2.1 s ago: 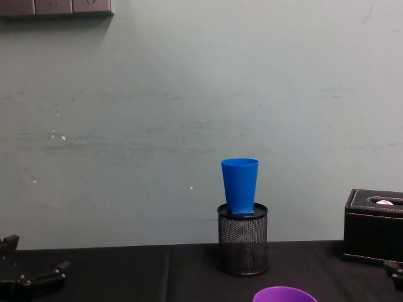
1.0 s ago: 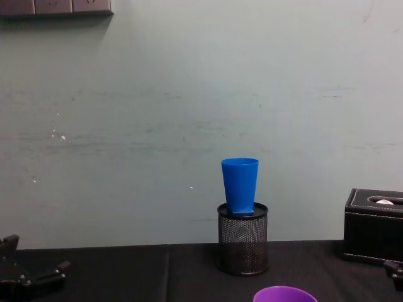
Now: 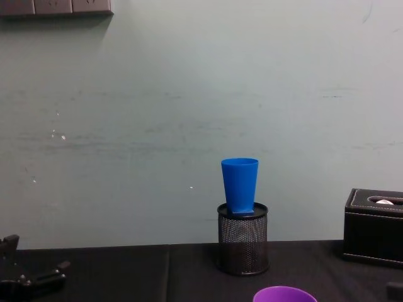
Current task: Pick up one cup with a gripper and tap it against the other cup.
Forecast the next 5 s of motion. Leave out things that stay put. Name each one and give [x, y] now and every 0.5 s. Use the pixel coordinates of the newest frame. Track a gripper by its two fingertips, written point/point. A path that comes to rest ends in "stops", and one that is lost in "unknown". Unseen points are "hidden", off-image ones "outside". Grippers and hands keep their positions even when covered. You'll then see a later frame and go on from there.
purple plastic cup: [285, 299] [285, 299] [285, 299] [285, 299] [284, 299] [285, 299] [285, 298] [285, 298] [286, 297] [290, 273] [289, 227]
robot's right gripper: outside/[386, 295] outside outside outside/[285, 298] outside/[277, 295] outside/[274, 297] outside/[274, 298] outside/[274, 298] outside/[274, 298] [265, 284]/[282, 261] [260, 210]/[277, 193]

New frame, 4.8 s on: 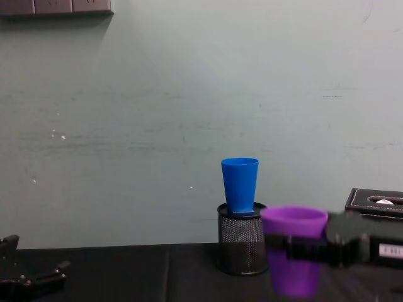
purple plastic cup: [294, 250] [281, 194] [271, 186] [272, 186] [272, 186] [273, 186] [273, 186] [273, 186] [266, 173] [263, 167] [260, 158]
robot's right gripper: [266, 240]/[283, 220] [253, 180]/[271, 168] [243, 173]/[261, 161] [244, 173]/[262, 161] [245, 173]/[263, 161] [244, 173]/[263, 161] [244, 173]/[263, 161] [244, 173]/[263, 161] [240, 161]/[260, 151] [236, 155]/[264, 148] [235, 148]/[263, 140]

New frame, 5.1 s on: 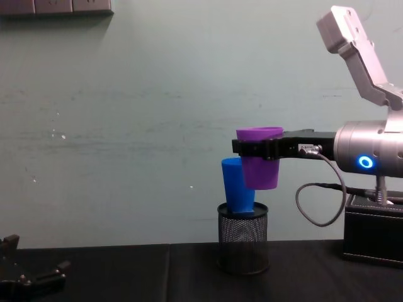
purple plastic cup: [260, 157] [257, 158] [254, 157] [253, 156] [253, 155] stops
robot's right gripper: [235, 147]/[263, 139] [234, 149]/[261, 141] [230, 148]/[256, 140] [230, 148]/[256, 141] [230, 146]/[257, 139] stops

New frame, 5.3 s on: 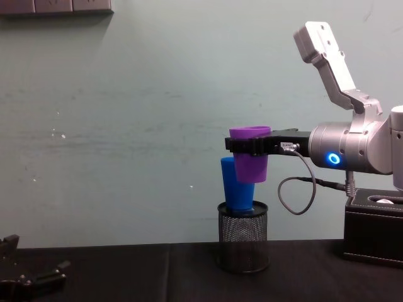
purple plastic cup: [250, 154] [247, 153] [242, 154] [239, 162] [241, 177] [241, 185] [239, 191] [239, 214] [255, 257] [259, 285] [261, 291]
robot's right gripper: [228, 144]/[255, 137] [228, 144]/[255, 137] [217, 146]/[244, 139] [214, 150]/[242, 142] [215, 168]/[243, 158] [214, 174]/[242, 163] [214, 176]/[242, 164] [209, 200]/[238, 187] [223, 254]/[252, 232] [229, 289]/[259, 267] outside/[261, 281]

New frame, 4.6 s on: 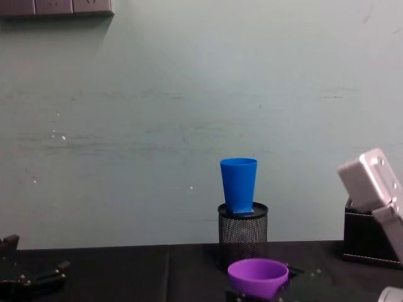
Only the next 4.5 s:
robot's right gripper: [228, 296]/[258, 274] outside/[262, 281] outside/[261, 283] outside/[266, 280] outside/[266, 272] [248, 236]/[294, 211] [317, 236]/[374, 223] [320, 257]/[376, 248] stops

